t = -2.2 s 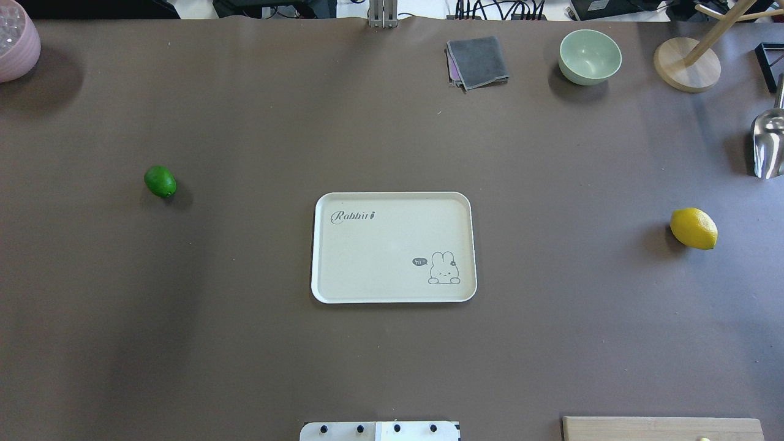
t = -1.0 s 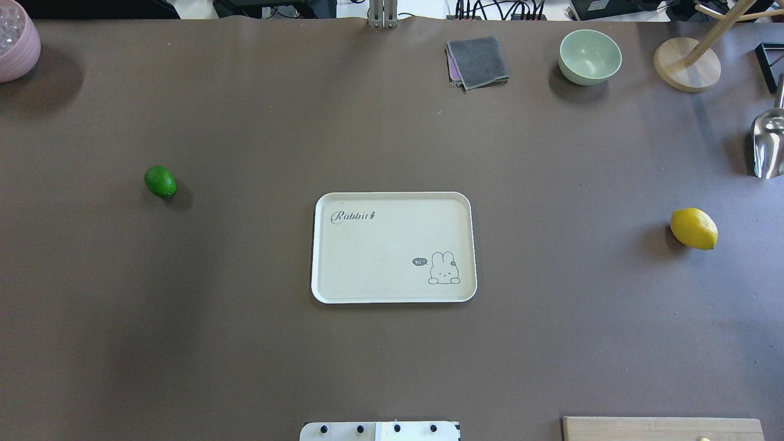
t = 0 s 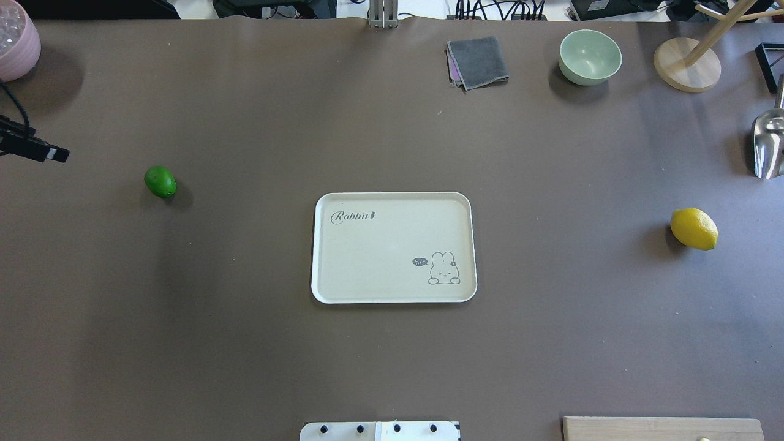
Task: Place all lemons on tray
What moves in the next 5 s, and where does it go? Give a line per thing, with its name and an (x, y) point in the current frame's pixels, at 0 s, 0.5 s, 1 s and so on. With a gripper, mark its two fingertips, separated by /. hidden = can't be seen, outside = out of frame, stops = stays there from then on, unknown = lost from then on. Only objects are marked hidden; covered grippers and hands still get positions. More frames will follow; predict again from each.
green lime: (160, 181) (160, 181) (160, 181) (169, 179) (180, 176) (196, 175) (255, 195) (314, 215) (328, 219) stops
robot's left gripper: (35, 135)/(66, 155) (126, 155)/(161, 170) (141, 167)/(176, 181) (144, 173)/(178, 188) (161, 176)/(185, 187) (216, 176)/(241, 183) (297, 203)/(324, 207) (311, 214)/(343, 220) (271, 188)/(308, 198) (135, 140)/(168, 159) (84, 123)/(115, 144)
robot's right gripper: outside (773, 155)/outside (772, 154)/outside (773, 155)/outside (772, 155)/outside (773, 155)/outside (774, 157)/outside (774, 157)/outside (777, 156)/outside (775, 169)/outside (740, 194)/(782, 172)

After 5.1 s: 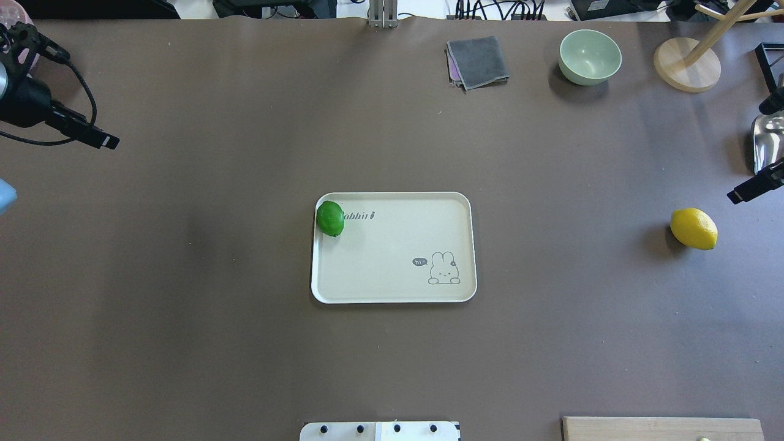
yellow lemon: (693, 228) (693, 228) (693, 228) (691, 226) (687, 223) (611, 203) (500, 204) (451, 212) (440, 212) stops
robot's left gripper: (84, 123)/(115, 144) (83, 121)/(115, 143) (85, 120)/(116, 141) (86, 119)/(118, 141) (87, 119)/(118, 140) (87, 120)/(118, 141) (86, 120)/(118, 141) (87, 120)/(118, 141) (86, 119)/(118, 140) (38, 98)/(71, 119) outside
robot's right gripper: (736, 197)/(777, 174) (701, 215)/(736, 193) (688, 226)/(724, 205) (683, 235)/(716, 213) (678, 231)/(702, 215) (605, 200)/(631, 190) (481, 198)/(511, 197) (428, 210)/(461, 212) (423, 192)/(470, 197) (515, 153)/(562, 149) (688, 128)/(732, 114)

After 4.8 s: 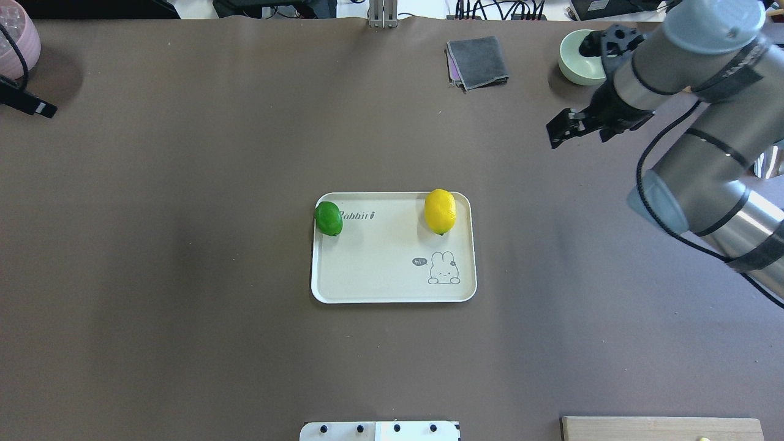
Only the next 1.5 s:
robot's left gripper: outside/(12, 101) outside outside outside
robot's right gripper: (602, 135)/(647, 126) (779, 136)/outside outside outside

